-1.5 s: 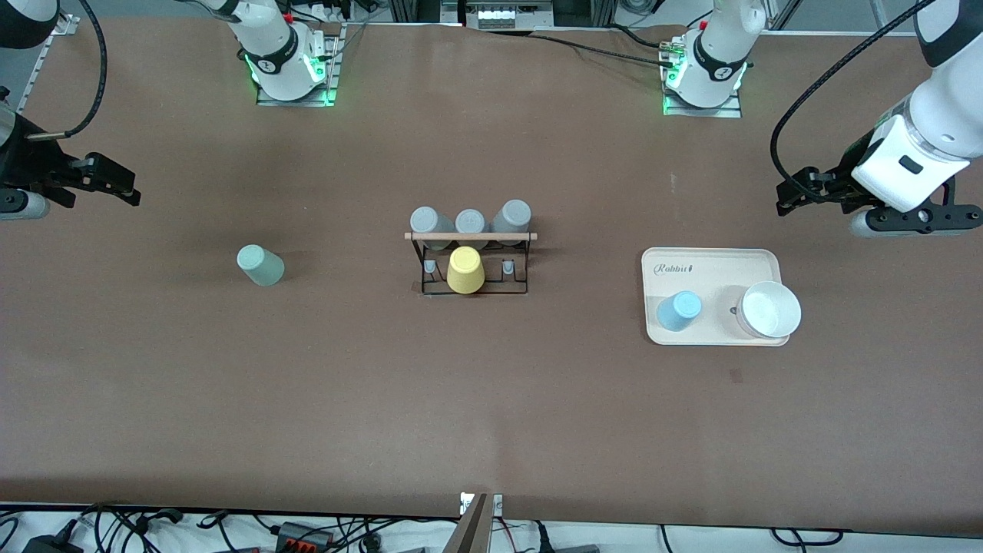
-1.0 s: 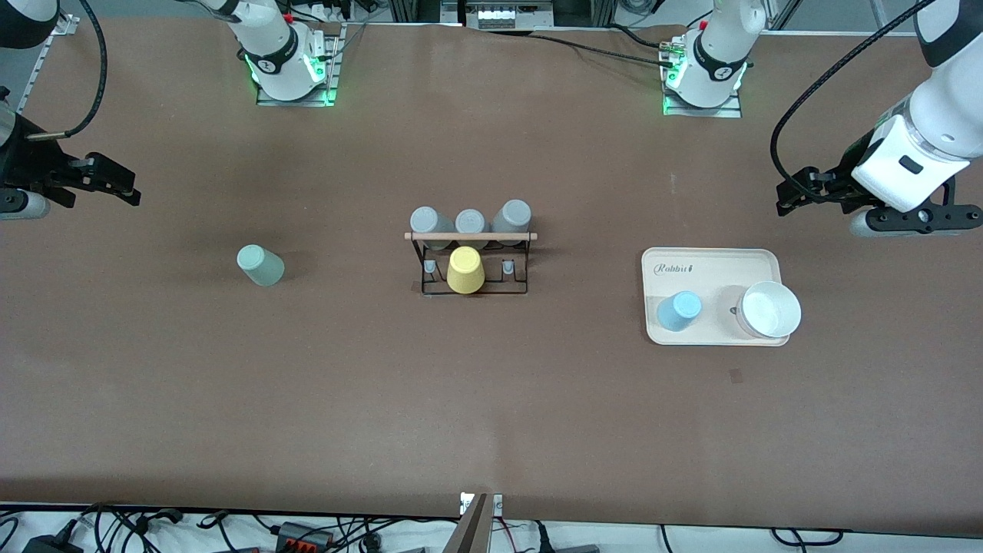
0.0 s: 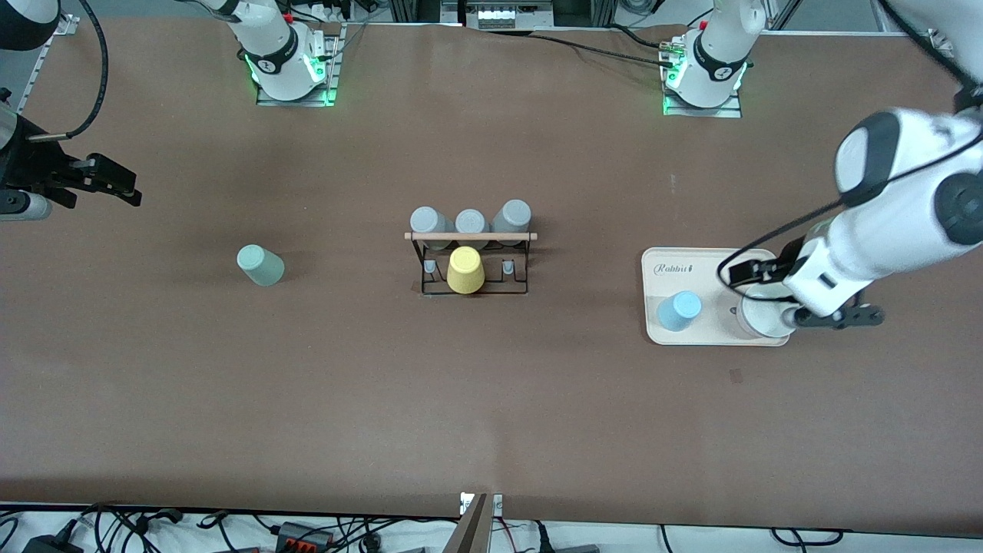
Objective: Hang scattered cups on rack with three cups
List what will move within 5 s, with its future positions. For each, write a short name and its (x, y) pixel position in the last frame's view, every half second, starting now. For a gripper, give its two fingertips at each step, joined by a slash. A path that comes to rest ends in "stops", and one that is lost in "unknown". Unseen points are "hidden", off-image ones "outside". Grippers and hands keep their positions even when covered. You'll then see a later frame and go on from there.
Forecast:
light blue cup: (679, 310) (679, 310) (679, 310) (679, 310) (681, 315) (649, 312) (572, 291) (508, 274) hidden (507, 278) (507, 278)
robot's left gripper: (731, 283)/(781, 281) (675, 304)/(718, 305) (669, 304)/(711, 307) (664, 302)/(706, 306) (671, 304)/(700, 306) (658, 306)/(690, 307) (537, 264)/(569, 256) (496, 263)/(527, 254) (496, 263)/(525, 255) (532, 293)/(576, 277) (747, 310)/(798, 288)

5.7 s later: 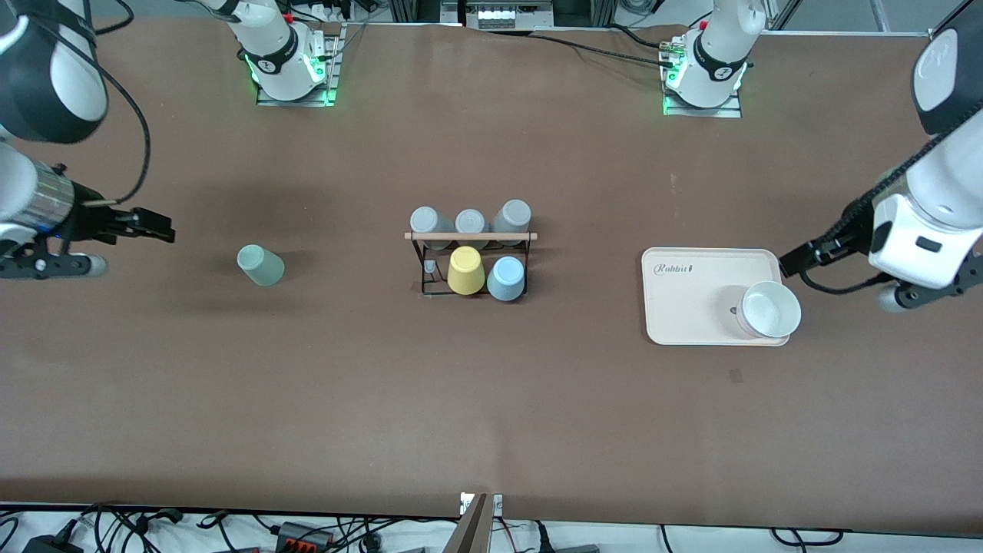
mint green cup: (260, 264) (260, 264) (260, 264) (260, 264) (260, 264) (260, 267) (277, 277) (338, 277) (401, 267) (420, 264) (426, 265)
robot's left gripper: (785, 269)/(840, 248) (761, 232)/(815, 215) (766, 232)/(821, 216) (763, 232)/(818, 217) stops
robot's right gripper: (117, 239)/(170, 237) (163, 252)/(212, 250) (204, 264)/(247, 265) (225, 265)/(265, 267) (236, 265)/(275, 266) (242, 266)/(273, 268) (245, 281)/(276, 280) (318, 273)/(351, 274) (387, 258)/(420, 264) (402, 253)/(433, 260) (405, 257)/(435, 264)

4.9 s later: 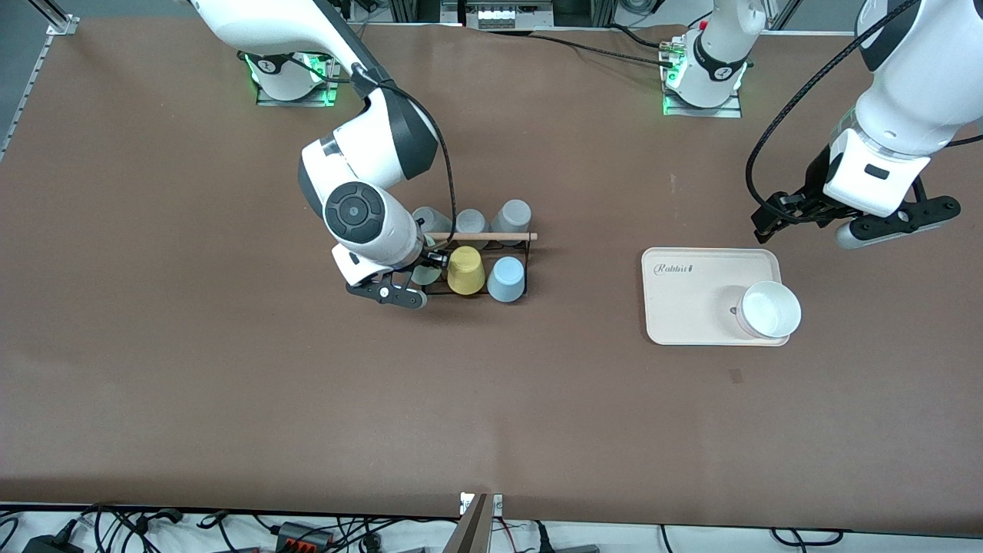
robot's left gripper: (760, 238)/(815, 224) (760, 238)/(815, 224) (759, 237)/(814, 223) (755, 234)/(810, 220) (743, 232)/(799, 220) (667, 234)/(723, 230) (569, 244)/(621, 250) (517, 279)/(564, 289) (575, 299)/(627, 303) (720, 264)/(779, 261) (767, 248)/(827, 242)
robot's right gripper: (404, 256)/(435, 264) (406, 259)/(436, 266) (409, 264)/(439, 272) (403, 267)/(445, 280) (320, 295)/(366, 311) (179, 305)/(231, 315) (43, 278)/(102, 280) (44, 258)/(107, 258) (53, 241)/(114, 241) (64, 219)/(124, 218) (63, 217)/(123, 216)

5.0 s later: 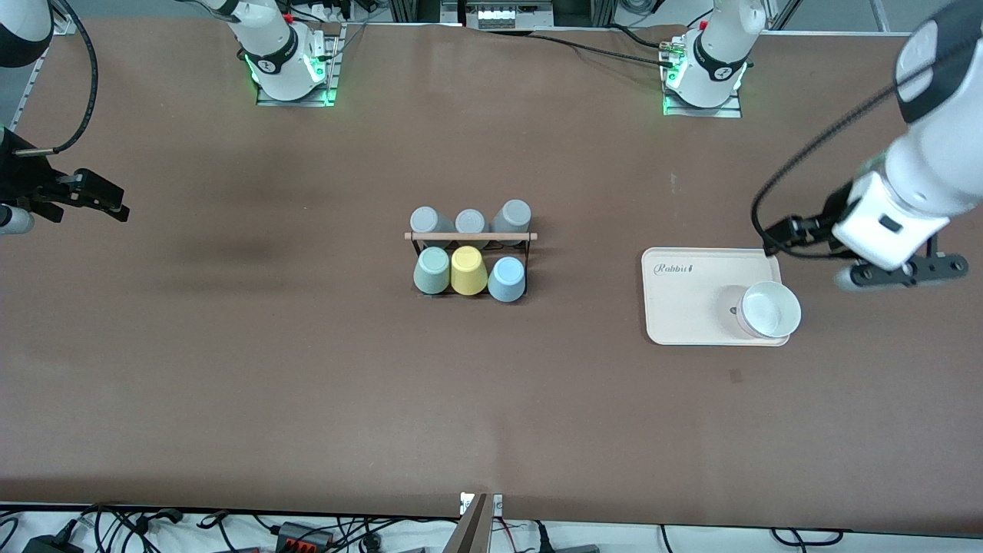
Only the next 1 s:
robot's left gripper: (768, 251)/(827, 245) (757, 227)/(816, 222) (757, 221)/(817, 216)

